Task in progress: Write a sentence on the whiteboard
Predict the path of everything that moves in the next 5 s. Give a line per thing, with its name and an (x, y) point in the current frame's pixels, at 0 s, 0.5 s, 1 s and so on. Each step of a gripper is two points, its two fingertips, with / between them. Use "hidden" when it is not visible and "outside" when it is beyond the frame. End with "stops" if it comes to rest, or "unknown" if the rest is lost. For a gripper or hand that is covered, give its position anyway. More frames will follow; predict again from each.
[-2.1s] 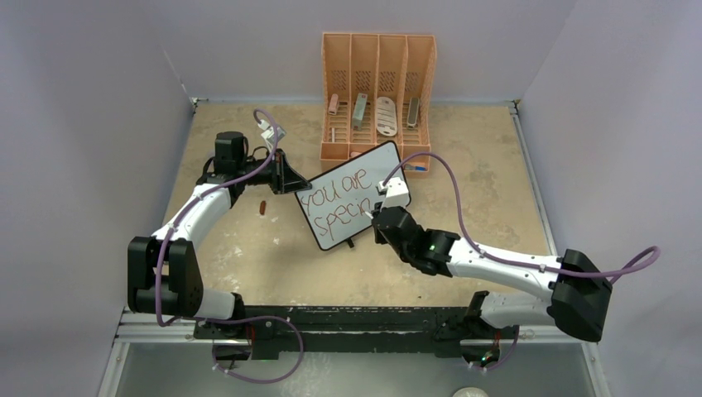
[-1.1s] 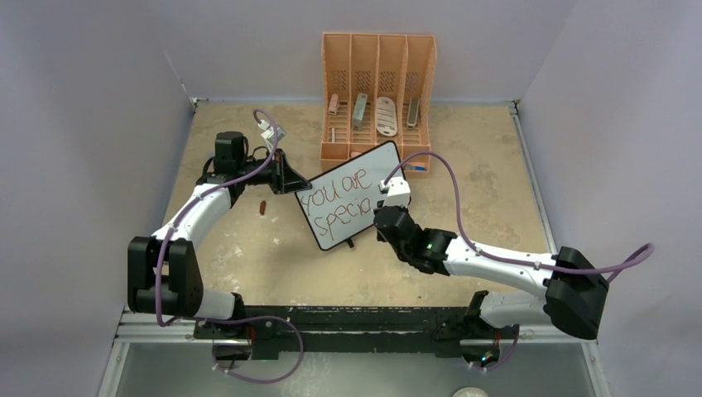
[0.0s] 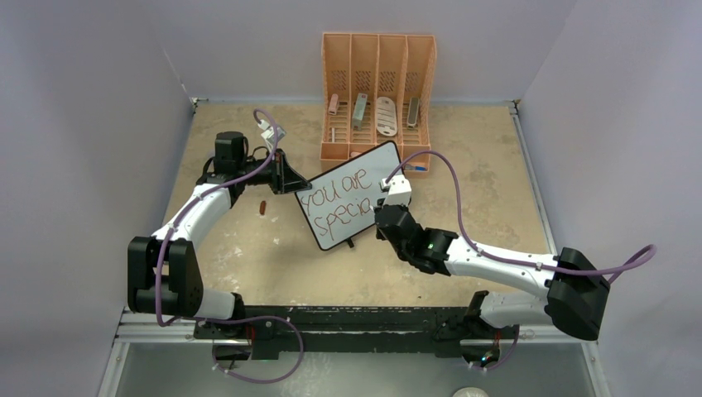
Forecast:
robot's right gripper: (378, 214)/(380, 213) (379, 218)/(381, 218) (384, 217)/(386, 217) (388, 209)/(391, 209) (385, 203)/(387, 203) (383, 199)/(386, 199) (382, 197)/(384, 197) (383, 201)/(385, 201) (385, 210)/(387, 210) stops

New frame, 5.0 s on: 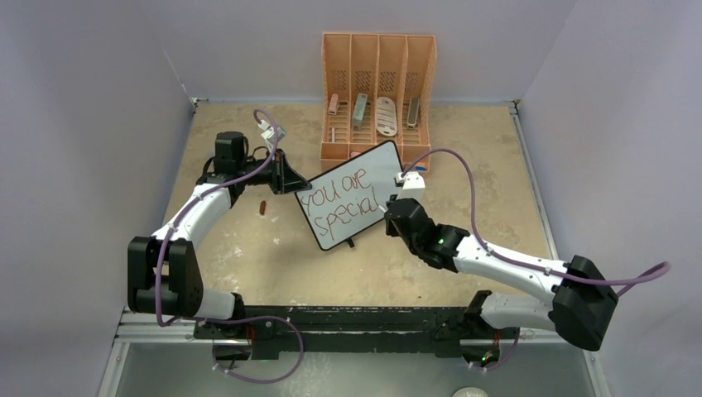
white marker: (387, 212) (396, 206) (405, 202) (415, 199) (418, 196) (418, 195) (418, 195) (417, 195) (406, 195) (376, 197) (344, 198)
red marker cap: (262, 207) (262, 207) (262, 207) (262, 207) (262, 207) (262, 207) (263, 207) (264, 207) (266, 206) (266, 194) (267, 179)
robot's left gripper: (311, 184)/(312, 185) (310, 184)/(313, 187) (296, 172)/(309, 178) (255, 181)/(278, 177) (254, 203)/(272, 198) (258, 204)/(271, 203) (260, 205)/(269, 204) (264, 206)/(268, 206) (267, 207)/(269, 206) (259, 185)/(262, 184) (263, 175)/(264, 173)
robot's right gripper: (387, 213)/(390, 212) (395, 206)/(397, 205) (406, 202)/(409, 202) (416, 197)/(418, 197) (418, 195)/(420, 195) (418, 194)/(420, 194) (417, 194)/(419, 194) (417, 194)/(419, 194) (409, 195)/(411, 194) (372, 201)/(374, 200) (343, 198)/(345, 197)

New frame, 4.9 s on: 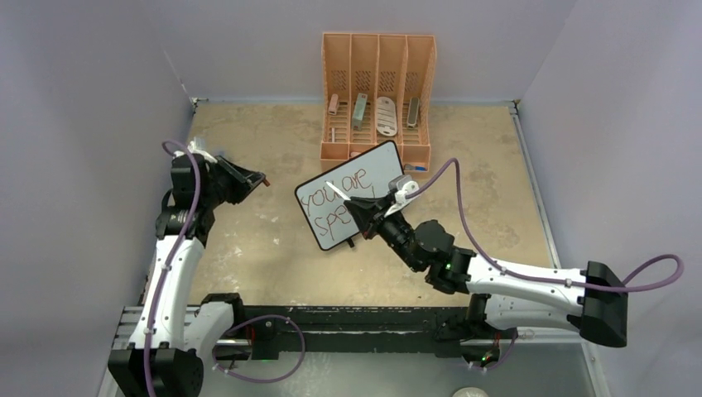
white marker: (346, 198) (332, 196) (325, 193) (324, 192) (324, 189) (323, 188) (322, 186) (321, 185) (322, 180) stops
red marker cap: (264, 181) (281, 168) (290, 160) (293, 159) (294, 158) (295, 159) (296, 159) (298, 160) (305, 159) (306, 153) (305, 151)
robot's left gripper: (261, 177)/(262, 175) (276, 160)/(277, 158) (288, 154)/(288, 153) (289, 154)/(289, 152) (290, 152)/(291, 151) (292, 153)/(292, 151) (293, 155)/(293, 153) (296, 156)/(297, 154) (304, 157)/(305, 156) (308, 152)/(308, 151) (311, 170)/(317, 161)
robot's right gripper: (347, 199)/(348, 198) (328, 196)/(330, 195) (325, 194)/(327, 192) (324, 193)/(326, 191) (323, 190)/(325, 189) (323, 190)/(325, 188) (323, 189)/(325, 187) (322, 187)/(324, 186) (322, 181)/(324, 180) (320, 175)/(323, 173) (319, 174)/(321, 173)

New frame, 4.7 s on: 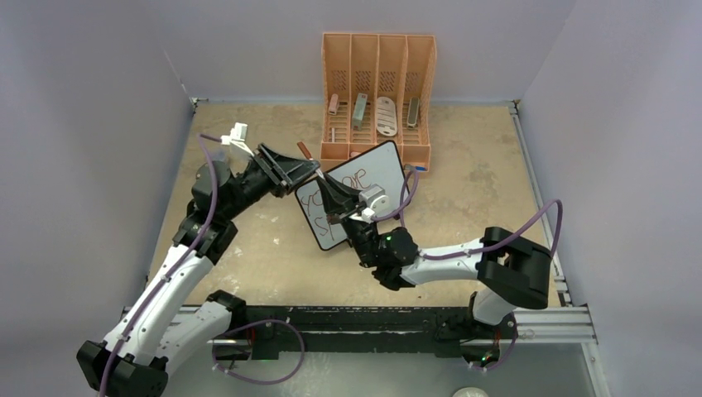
white marker: (321, 175) (322, 175) (322, 175) (322, 175) (322, 177) (318, 174) (333, 175) (362, 179) (393, 196) (421, 216) (424, 223)
red marker cap: (304, 150) (306, 152) (307, 153) (307, 155) (308, 156) (304, 153) (321, 154) (352, 159) (387, 180) (419, 204) (422, 211)
robot's left gripper: (314, 166)/(317, 161) (306, 158)/(314, 149) (304, 158)/(314, 148) (308, 148)/(310, 147) (312, 151)/(313, 150) (309, 148)/(310, 147) (307, 161)/(313, 155) (261, 177)/(279, 168) (240, 200)/(267, 195) (235, 201)/(264, 198) (230, 199)/(259, 196)
robot's right gripper: (319, 174)/(321, 173) (319, 174)/(321, 173) (319, 175)/(322, 174) (319, 175)/(321, 174) (321, 175)/(323, 174) (316, 171)/(318, 170) (324, 168)/(326, 167) (364, 172)/(366, 171) (407, 191)/(409, 192) (420, 216)/(422, 217) (419, 221)/(422, 225)

